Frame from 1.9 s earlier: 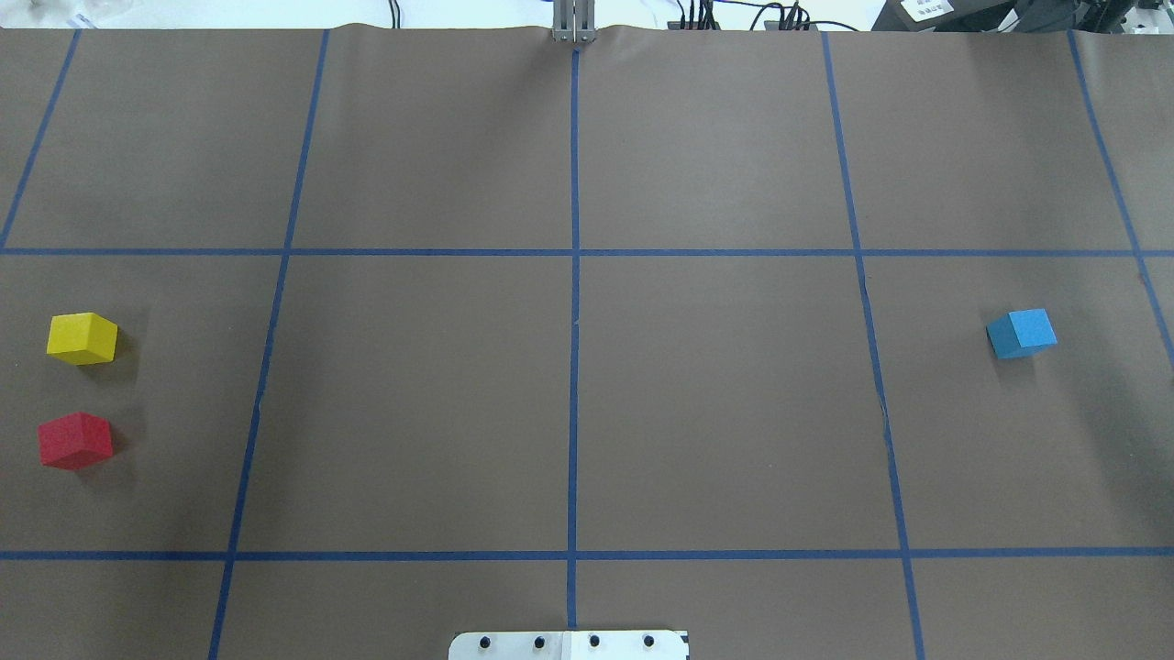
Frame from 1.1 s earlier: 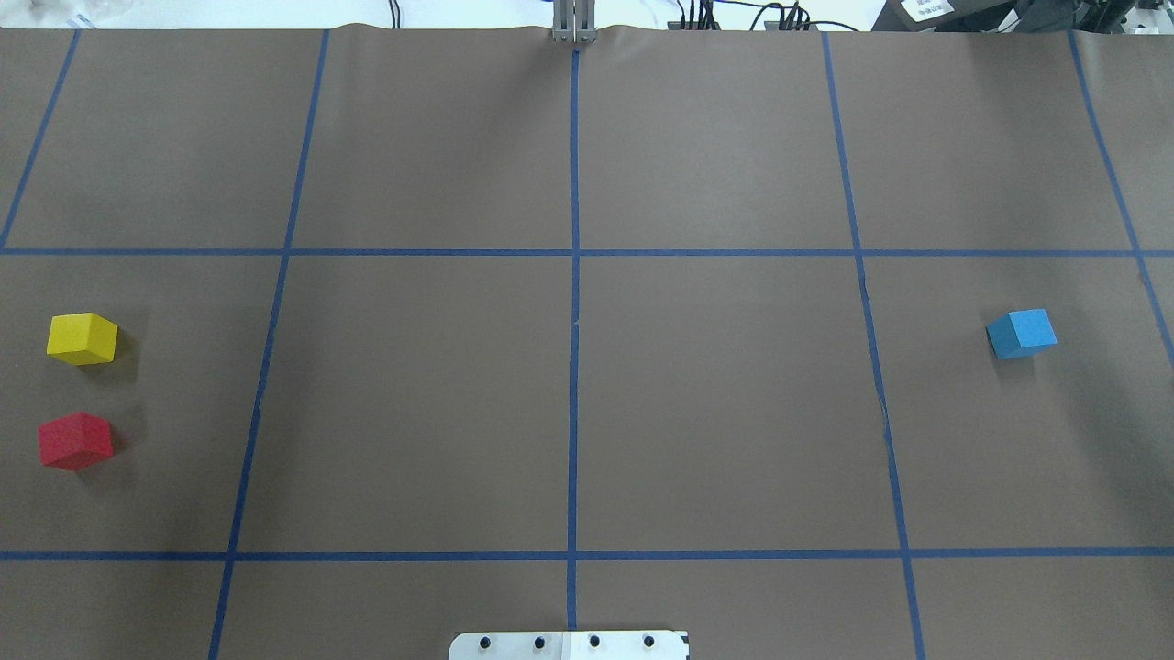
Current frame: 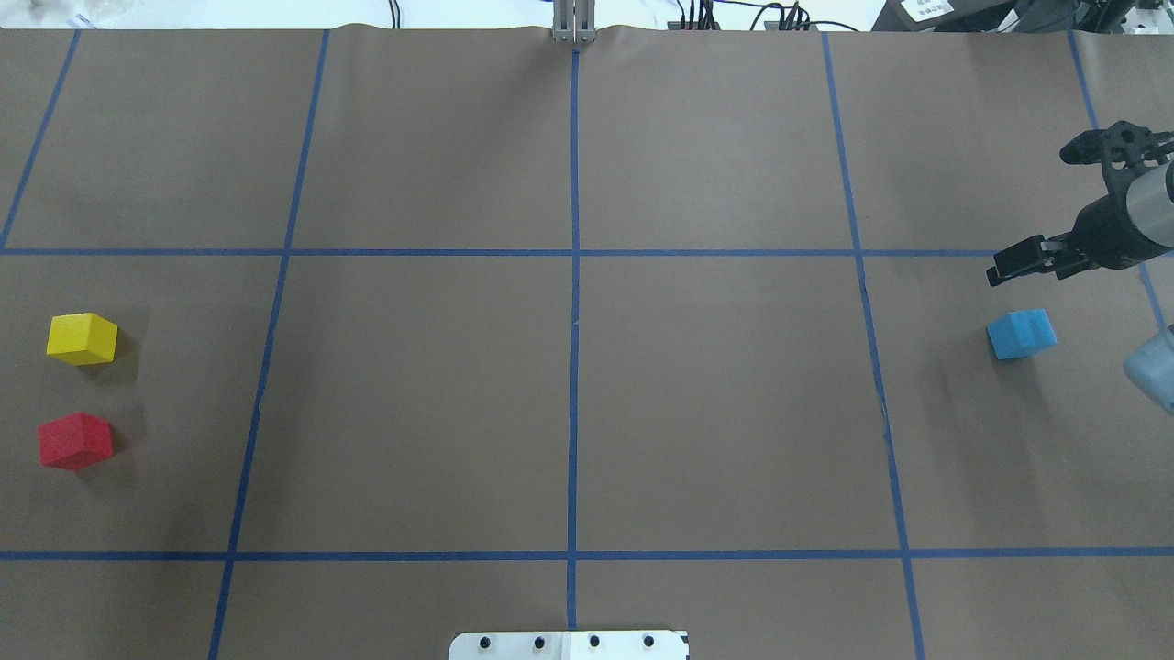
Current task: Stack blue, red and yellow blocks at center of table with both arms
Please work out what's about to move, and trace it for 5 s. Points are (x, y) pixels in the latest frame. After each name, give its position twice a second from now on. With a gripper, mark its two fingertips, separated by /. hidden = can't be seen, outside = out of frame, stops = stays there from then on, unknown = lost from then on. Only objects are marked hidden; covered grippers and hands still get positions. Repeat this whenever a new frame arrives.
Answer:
blue block: (1022, 334) (1022, 334) (1022, 334) (1022, 334) (1018, 334) (990, 311) (785, 258) (621, 264) (583, 287) (570, 295) (565, 299)
robot's right gripper: (993, 278)/(1055, 271) (1008, 310)/(1069, 300) (1003, 312)/(1064, 301) (986, 317)/(1046, 305) (993, 322)/(1039, 313) (967, 298)/(1001, 292) (772, 240)/(810, 234) (606, 255)/(644, 251) (566, 277)/(603, 275) (546, 285)/(592, 284) (540, 249)/(609, 249)

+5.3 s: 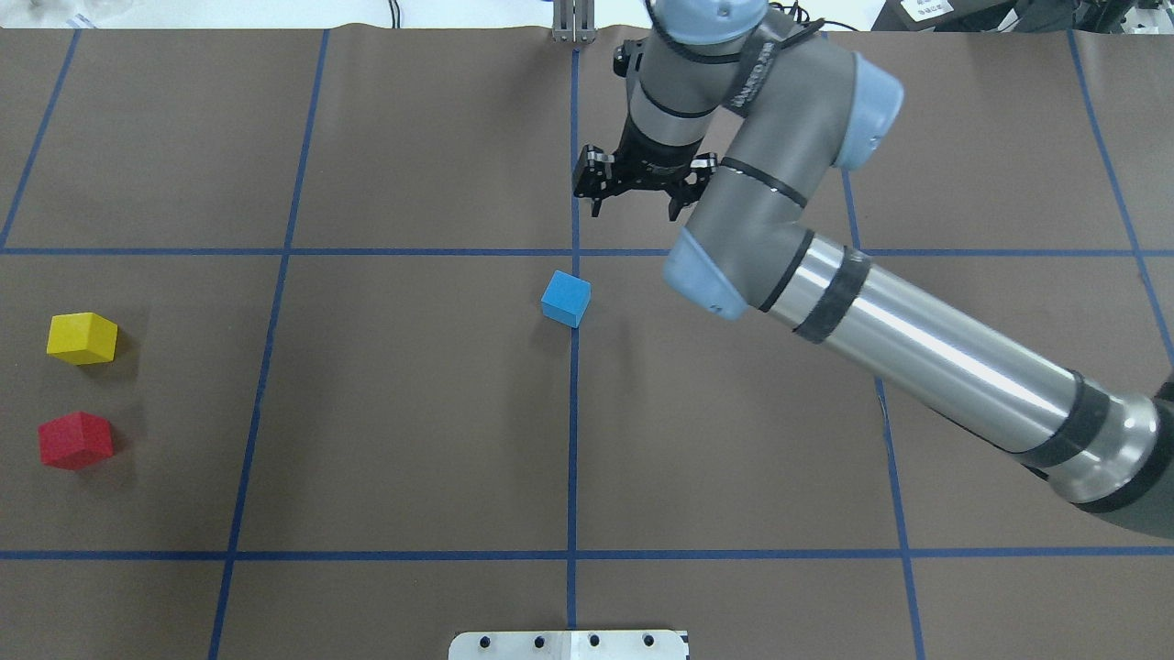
red block: (75, 440) (75, 440) (75, 440) (75, 440) (75, 440) (75, 440) (72, 437) (76, 425) (256, 347) (451, 299) (559, 267)
robot's left gripper: outside outside (6, 399)/(79, 381) (26, 420)/(100, 404) (31, 434)/(106, 420) (37, 439)/(111, 425) (58, 441)/(106, 432) (51, 422)/(100, 421) (247, 328)/(297, 332) (443, 289)/(490, 298) (547, 256)/(587, 267)
robot's right gripper: (599, 212)/(669, 215) (751, 183)/(820, 180) (801, 190)/(869, 183) (805, 192)/(872, 184) (806, 193)/(874, 185) (807, 194)/(875, 186) (810, 198)/(877, 190) (816, 194)/(884, 187) (889, 190)/(956, 179) (981, 192)/(1048, 180) (1031, 197)/(1099, 186)

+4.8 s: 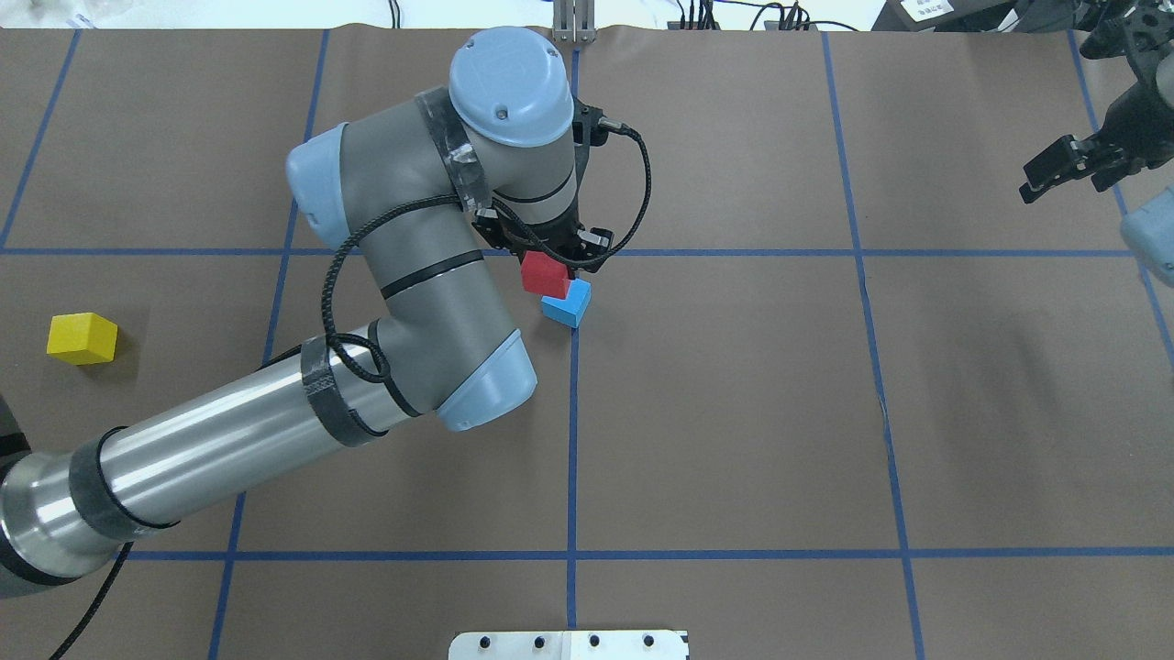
red block: (545, 271) (572, 263) (571, 264) (567, 268) (563, 280) stops
robot's left gripper: (527, 262)/(569, 273) (563, 250)/(600, 263) (558, 250)/(594, 264) (552, 259)/(589, 273) (550, 268)/(586, 282) (539, 259)/(604, 280) (447, 206)/(519, 225) (72, 228)/(151, 249) outside/(78, 268) (43, 300)/(119, 296) (36, 310)/(111, 311)

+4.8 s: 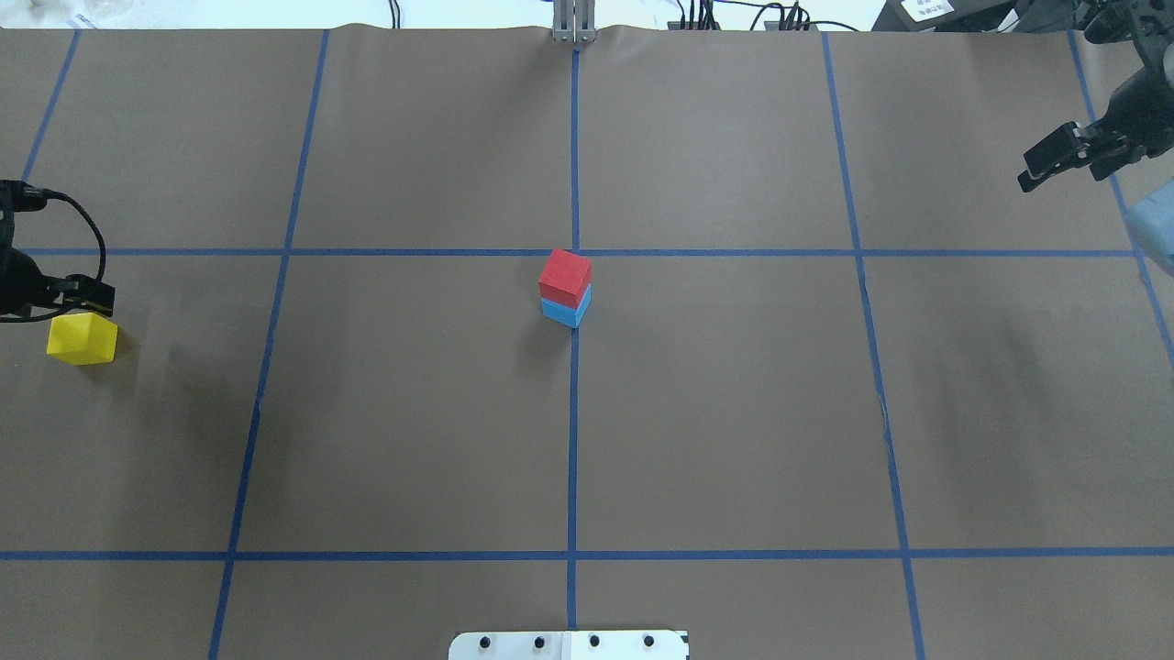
yellow block: (83, 337) (83, 337) (86, 335) (150, 296) (236, 262) (481, 260) (536, 254) (558, 253) stops
robot's left gripper: (37, 308)/(112, 309) (42, 317)/(115, 319) (59, 330)/(126, 334) (88, 329)/(129, 331) (222, 250)/(268, 254) (458, 250)/(503, 262) (537, 243)/(577, 256) (545, 240)/(584, 253) (547, 247)/(588, 262) (534, 222)/(602, 245) (305, 173)/(378, 202)

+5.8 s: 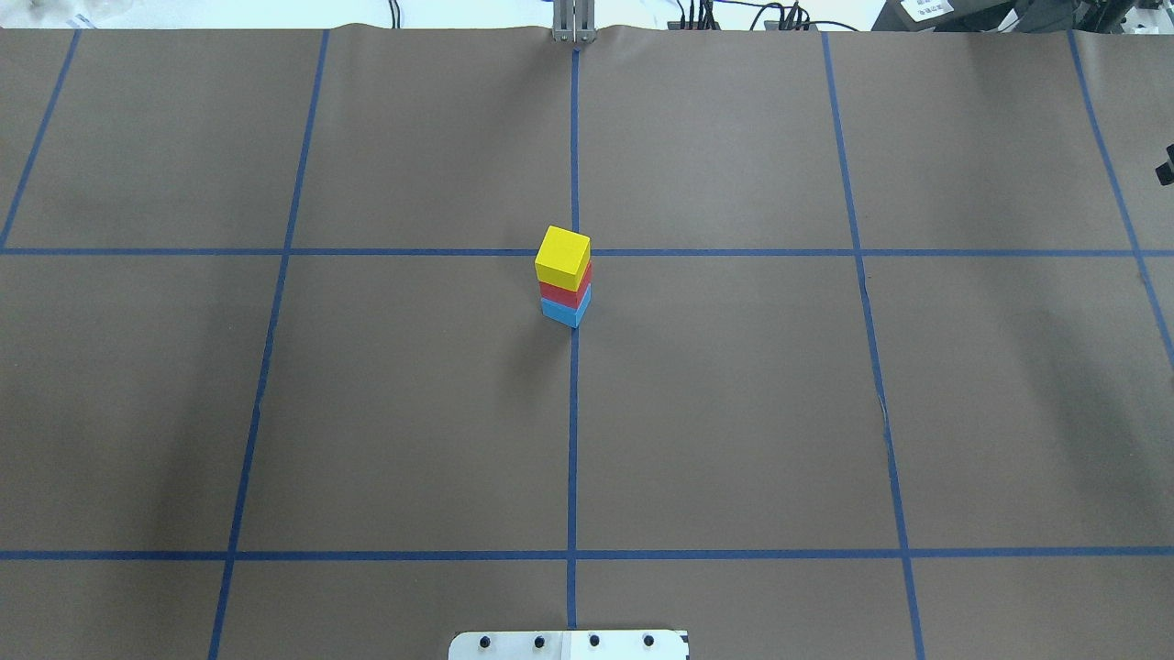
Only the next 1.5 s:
robot's right gripper: (1162, 178)/outside outside outside outside

